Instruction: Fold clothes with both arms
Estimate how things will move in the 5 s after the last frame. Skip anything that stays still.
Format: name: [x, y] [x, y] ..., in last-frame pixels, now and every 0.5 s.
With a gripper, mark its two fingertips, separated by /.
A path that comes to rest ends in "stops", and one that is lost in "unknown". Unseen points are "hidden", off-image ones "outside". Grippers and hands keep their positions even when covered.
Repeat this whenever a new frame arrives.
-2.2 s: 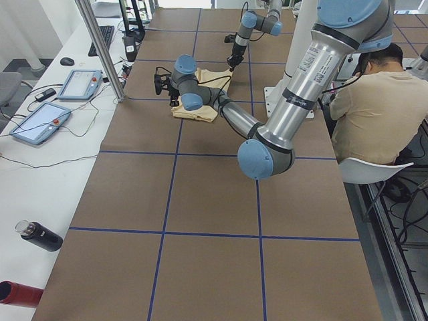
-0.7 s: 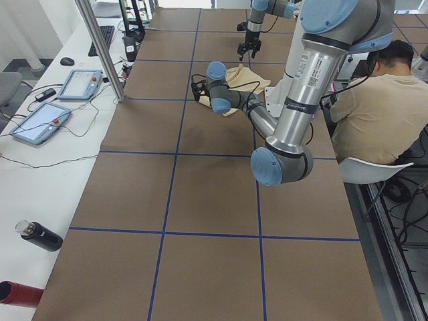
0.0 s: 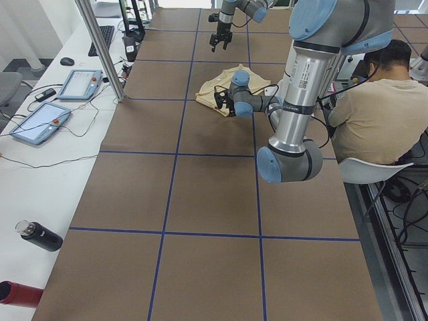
pale yellow garment: [232, 89] [232, 89] [232, 89] [232, 89] [226, 91] [217, 98] [211, 104] stops
robot's left gripper: [230, 115]/[227, 108] [227, 117]/[225, 110] [226, 117]/[224, 111] [225, 115]/[225, 113] [214, 113]/[214, 113] [182, 110]/[182, 110] [166, 109]/[166, 105] [167, 115]/[168, 108] [172, 116]/[173, 109] stops
robot's right gripper: [214, 52]/[224, 50] [213, 53]/[223, 51] [212, 54]/[223, 51] [212, 54]/[223, 52] [212, 55]/[223, 52] [212, 61]/[222, 58] [216, 73]/[225, 71] [224, 87]/[230, 82] [233, 89]/[233, 85] [236, 91]/[234, 87] [236, 92]/[235, 89]

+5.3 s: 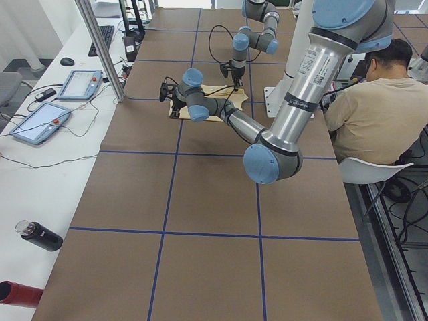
robot's right gripper: [236, 91]/[236, 91] [237, 88]/[237, 88] [241, 87]/[241, 87] [241, 88]/[240, 85] [238, 88]/[241, 81] [237, 90]/[245, 85] [236, 91]/[245, 87] [236, 92]/[245, 88] [237, 92]/[243, 90] stops

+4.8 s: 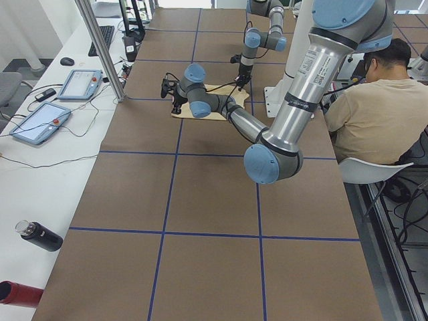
robot's left gripper: [173, 113]/[174, 105] [189, 103]/[187, 95] [220, 104]/[217, 96] [239, 112]/[235, 105] [246, 113]/[243, 106] [250, 113]/[247, 108] [252, 113]/[249, 109] [252, 113]/[249, 109] [250, 112]/[250, 112] [249, 110]/[249, 110] [250, 105]/[250, 105]

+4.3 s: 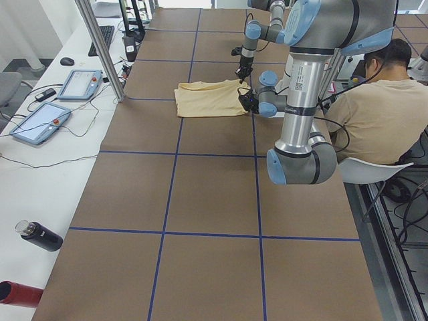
robot's left gripper: [249, 111]/[249, 111] [249, 107]/[249, 107] [253, 104]/[253, 104] [252, 111]/[250, 107] [250, 114]/[248, 111] [250, 113]/[248, 110] [249, 111]/[248, 111] [251, 103]/[251, 102] [258, 97]/[258, 96] [243, 94]/[242, 94] [213, 99]/[213, 99]
robot's right gripper: [241, 84]/[241, 83] [241, 83]/[242, 83] [241, 82]/[242, 81] [242, 82]/[242, 81] [242, 82]/[242, 82] [242, 82]/[242, 82] [242, 82]/[242, 82] [242, 81]/[242, 81] [248, 74]/[248, 74] [231, 75]/[232, 74] [207, 77]/[208, 77]

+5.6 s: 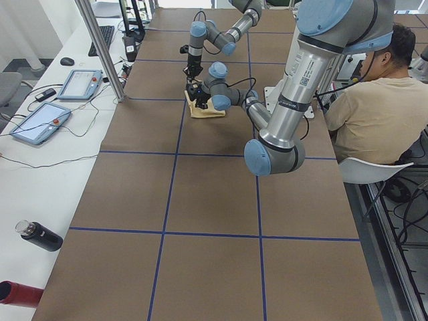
robot's left gripper: [196, 107]/[196, 106] [183, 114]/[182, 109] [176, 116]/[174, 107] [170, 127]/[173, 118] [158, 162]/[166, 152] [158, 207]/[172, 188] [172, 215]/[184, 194] [171, 209]/[181, 189] [172, 215]/[182, 195] [173, 218]/[183, 198] [175, 214]/[184, 193]
robot's right gripper: [191, 83]/[192, 83] [178, 87]/[183, 85] [163, 73]/[173, 69] [171, 52]/[178, 47] [185, 26]/[188, 21] [198, 13]/[198, 8] [203, 8]/[202, 3] [205, 11]/[204, 6] [208, 11]/[207, 6] stops

